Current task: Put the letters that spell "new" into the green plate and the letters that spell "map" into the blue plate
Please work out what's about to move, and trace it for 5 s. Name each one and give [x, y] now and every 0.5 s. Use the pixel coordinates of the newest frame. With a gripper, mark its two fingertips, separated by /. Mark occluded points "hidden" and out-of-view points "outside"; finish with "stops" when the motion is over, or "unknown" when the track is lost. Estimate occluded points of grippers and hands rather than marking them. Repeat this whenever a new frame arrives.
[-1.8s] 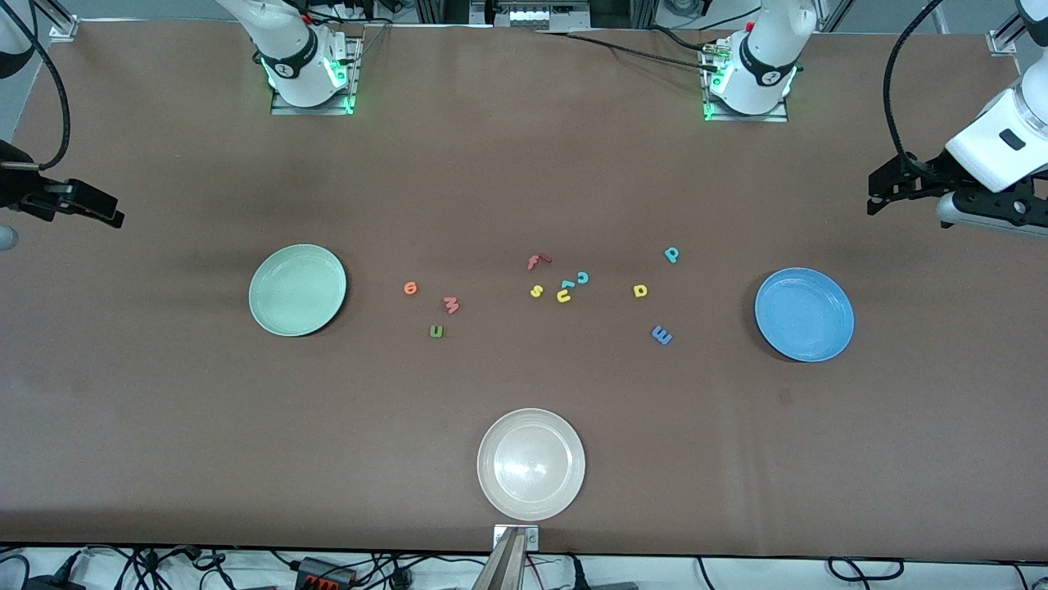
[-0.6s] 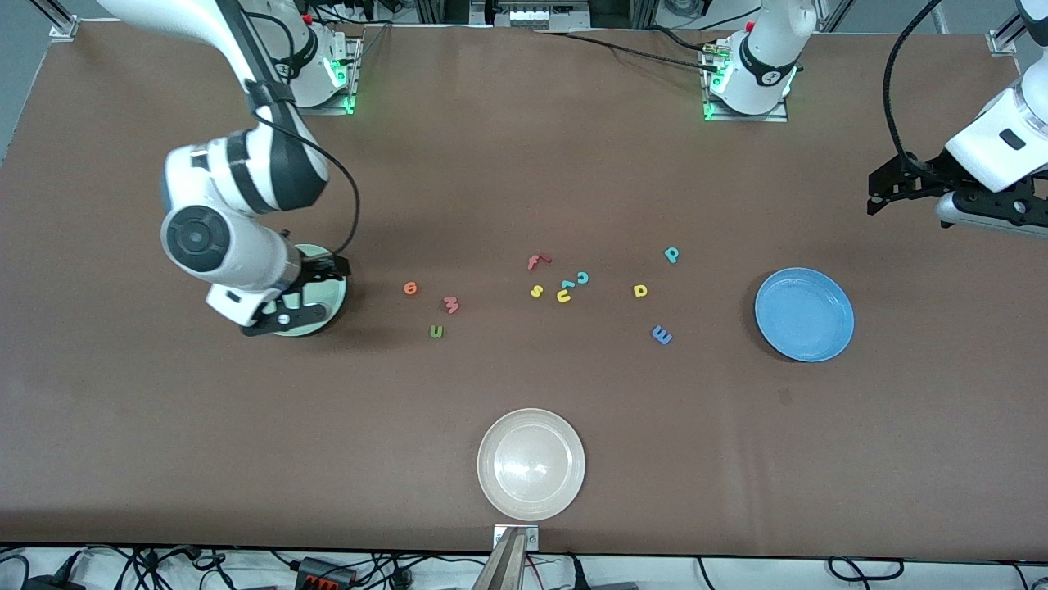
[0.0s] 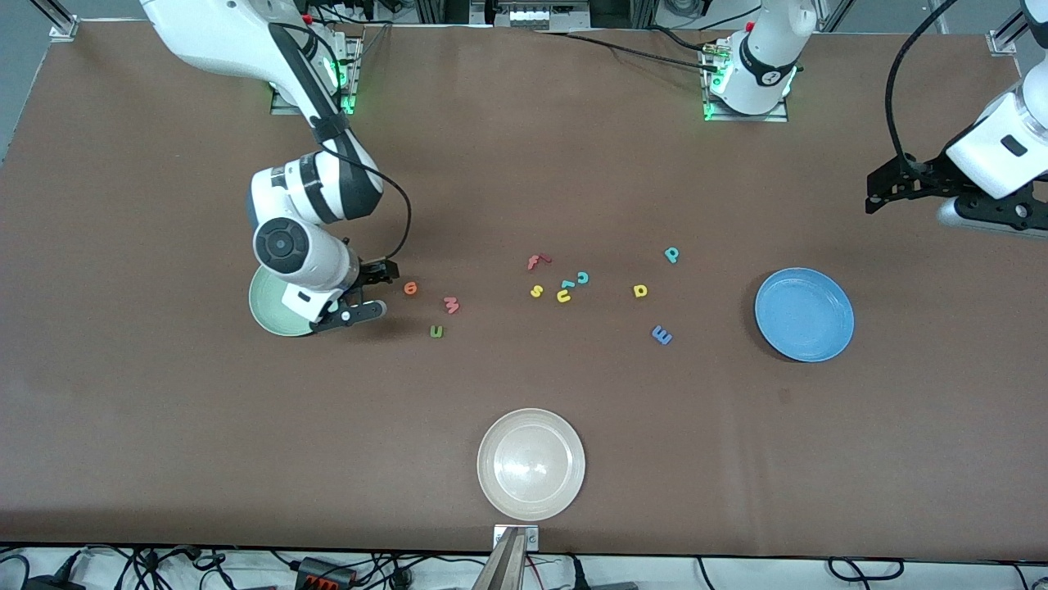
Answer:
orange letter e: [411, 288] [411, 288] [411, 288] [411, 288] hidden hidden hidden hidden hidden [291, 290] [291, 290]
robot's left gripper: [869, 208]/[936, 218] [836, 232]/[898, 232] [762, 298]/[816, 288] [689, 342]/[726, 314] [657, 347]/[687, 320] [651, 340]/[670, 323] [651, 337]/[659, 329] [677, 334]/[686, 327] [767, 305]/[780, 302] [793, 296]/[805, 296] [759, 299]/[790, 302]
robot's right gripper: [344, 290]/[387, 279] [383, 289]/[424, 281] [395, 287]/[424, 284] [403, 287]/[420, 285] [396, 294]/[408, 293] [306, 283]/[320, 283] [281, 280]/[293, 282] [276, 286]/[298, 289] [305, 302]/[349, 301] [379, 305]/[423, 297] [429, 306]/[465, 294]

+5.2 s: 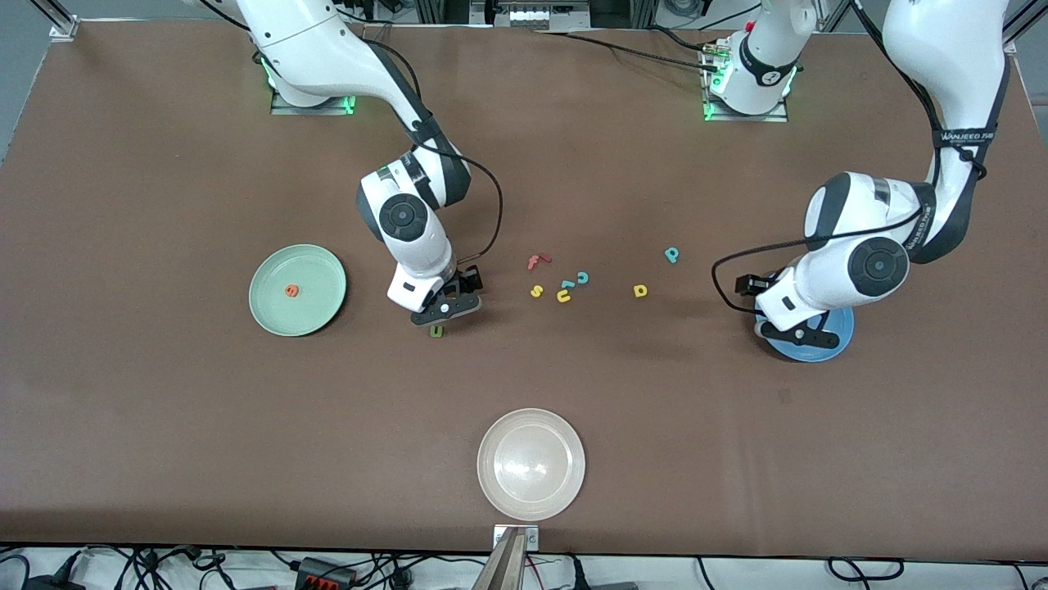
yellow letter a: [640, 290] hidden hidden hidden hidden hidden hidden hidden hidden [794, 290] [794, 290]
robot's left gripper: [743, 290]/[785, 297] [661, 277]/[705, 284] [626, 290]/[667, 291] [628, 290]/[655, 291] [640, 292]/[652, 292] [726, 293]/[740, 294] [795, 290]/[809, 290] [785, 288]/[814, 289] [723, 273]/[768, 273] [666, 256]/[707, 252] [659, 251]/[692, 249]
robot's right gripper: [435, 307]/[469, 296] [444, 305]/[466, 298] [446, 308]/[457, 304] [373, 300]/[385, 298] [314, 276]/[327, 276] [303, 275]/[321, 275] [314, 299]/[359, 296] [410, 306]/[455, 299] [413, 325]/[447, 328] [417, 328]/[440, 331] [420, 332]/[444, 333]

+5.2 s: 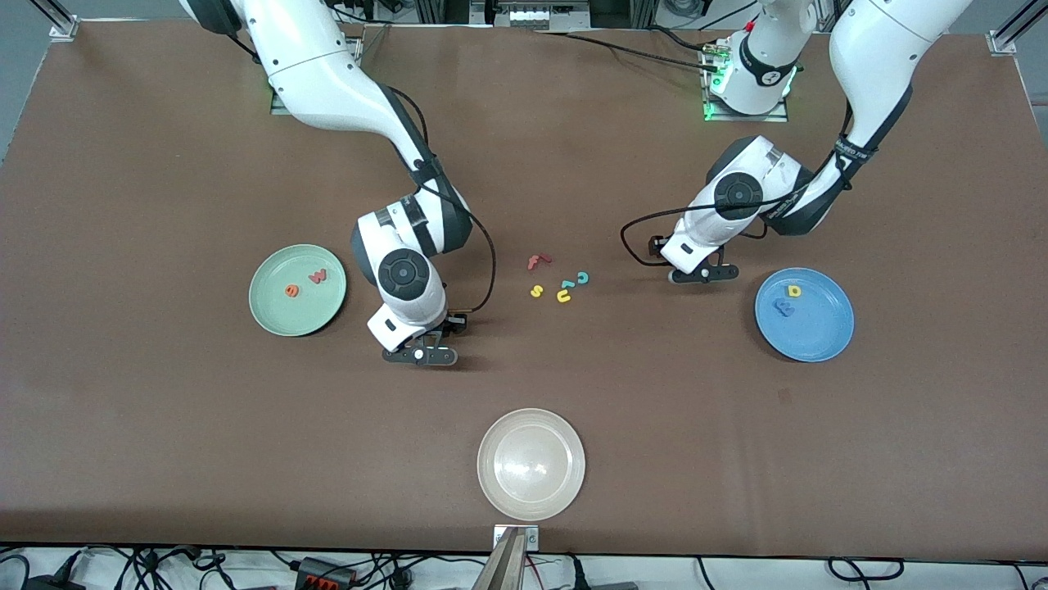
robot's left gripper: [659, 254]/[690, 251] [662, 254]/[680, 253] [669, 257]/[682, 255] [733, 283]/[747, 283] [815, 307]/[830, 310] [809, 315]/[836, 322] [817, 308]/[867, 320] [856, 274]/[918, 286] [890, 243]/[955, 254] [872, 236]/[936, 242] [878, 224]/[942, 230]
robot's right gripper: [422, 331]/[446, 332] [423, 333]/[444, 332] [428, 334]/[439, 333] [379, 322]/[392, 321] [293, 292]/[306, 290] [291, 273]/[303, 272] [285, 272]/[296, 271] [268, 275]/[302, 272] [198, 285]/[250, 285] [120, 289]/[181, 293] [31, 261]/[92, 266]

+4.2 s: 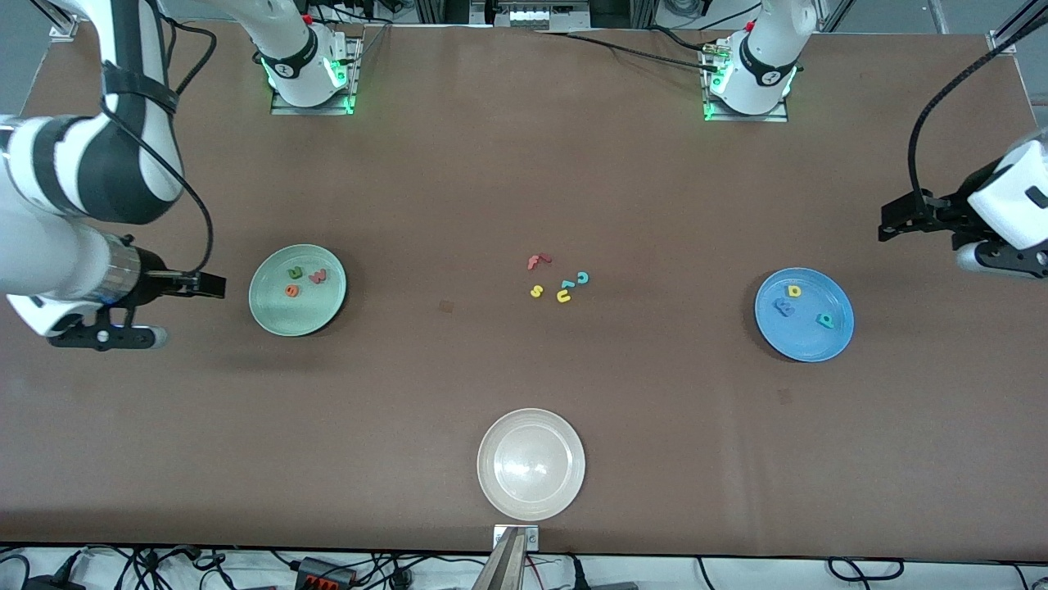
robot's left gripper: [884, 236]/[951, 244] [875, 226]/[939, 232] [877, 221]/[941, 227] [881, 216]/[946, 223] stops
robot's right gripper: [165, 290]/[221, 291] [83, 282]/[144, 286] [14, 254]/[78, 259] [24, 247]/[90, 251] [41, 212]/[105, 216] [46, 205]/[109, 209] [50, 207]/[113, 210] [52, 209]/[115, 213] stops

